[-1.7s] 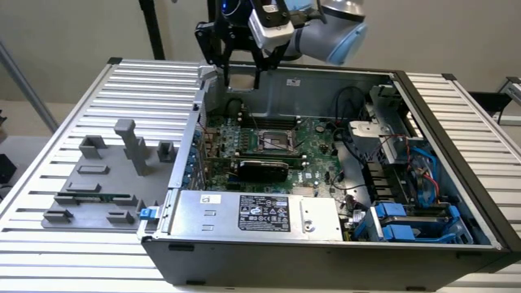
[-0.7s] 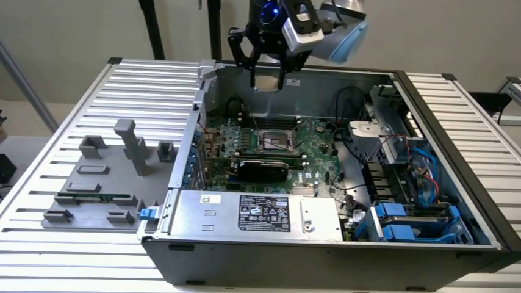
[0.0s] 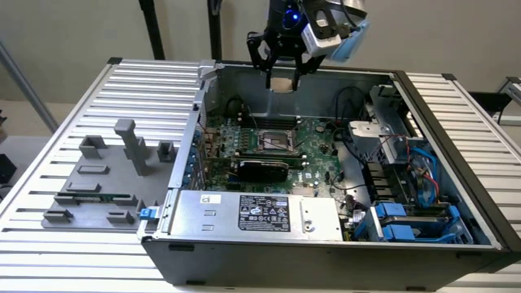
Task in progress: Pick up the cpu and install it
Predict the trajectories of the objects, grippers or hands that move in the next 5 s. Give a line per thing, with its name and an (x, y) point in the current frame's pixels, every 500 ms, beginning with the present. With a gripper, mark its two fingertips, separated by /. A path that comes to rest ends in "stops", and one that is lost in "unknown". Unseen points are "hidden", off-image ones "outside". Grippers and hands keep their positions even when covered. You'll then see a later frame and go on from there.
silver square CPU chip: (282, 85) (283, 88) (284, 90) (284, 90) (284, 90) (284, 90) (284, 91) (284, 93) (284, 94) stops
gripper: (292, 88)/(269, 86) (295, 91)/(273, 90) (296, 93)/(273, 91) (296, 93)/(273, 91) (296, 93)/(273, 91) (296, 93)/(273, 91) (296, 95)/(274, 92) (296, 97)/(274, 92) (296, 99)/(275, 93) (296, 101)/(275, 94) (296, 103)/(276, 96)

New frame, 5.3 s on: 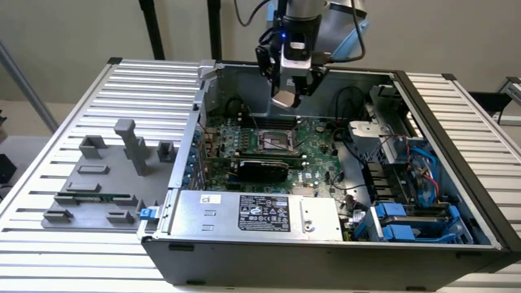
silver square CPU chip: (284, 99) (284, 101) (284, 103) (284, 106) (284, 107) (284, 109) (284, 112) (284, 114) (284, 115) stops
gripper: (296, 105)/(276, 97) (295, 108)/(277, 98) (295, 110)/(278, 100) (294, 113)/(279, 102) (293, 115)/(279, 103) (293, 117)/(280, 105) (292, 120)/(281, 107) (291, 122)/(282, 109) (290, 125)/(283, 111) (289, 127)/(284, 113) (287, 128)/(283, 114)

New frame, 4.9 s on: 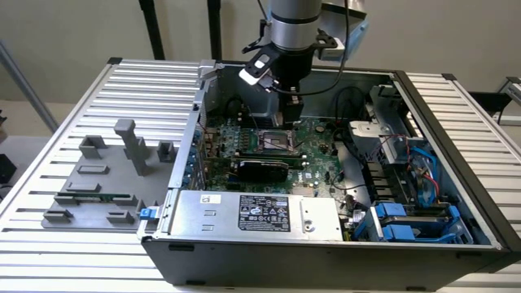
silver square CPU chip: (283, 119) (281, 121) (279, 123) (278, 126) (277, 128) (277, 131) (276, 133) (276, 136) stops
gripper: (288, 128)/(284, 114) (284, 129)/(281, 115) (282, 131)/(280, 117) (280, 134)/(279, 120) (278, 136)/(278, 123) (278, 139)/(277, 125) (278, 142)/(277, 128) (277, 145)/(277, 131) stops

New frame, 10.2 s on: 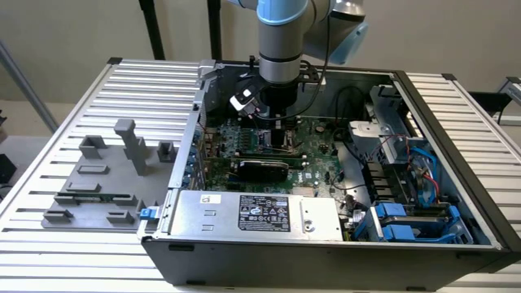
gripper: (277, 150)/(276, 134) (277, 150)/(276, 134) (277, 150)/(276, 135) (277, 150)/(276, 134) (277, 150)/(276, 134) (277, 150)/(276, 134) (277, 149)/(276, 134) (278, 147)/(276, 132) (278, 144)/(277, 131) (278, 141)/(277, 133) (278, 137)/(278, 136)

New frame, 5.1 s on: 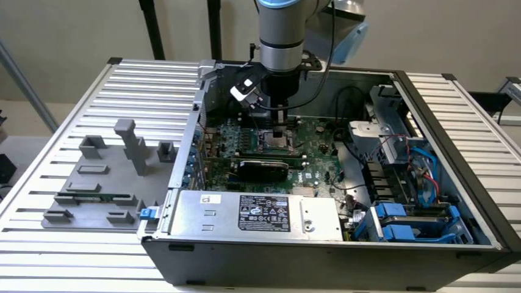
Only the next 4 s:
gripper: (278, 137)/(278, 136) (278, 136)/(278, 136) (278, 136)/(278, 136) (278, 136)/(278, 136) (280, 136)/(280, 136) (289, 131)/(289, 131) (299, 126)/(299, 126) (309, 126)/(309, 126) (320, 127)/(320, 127)

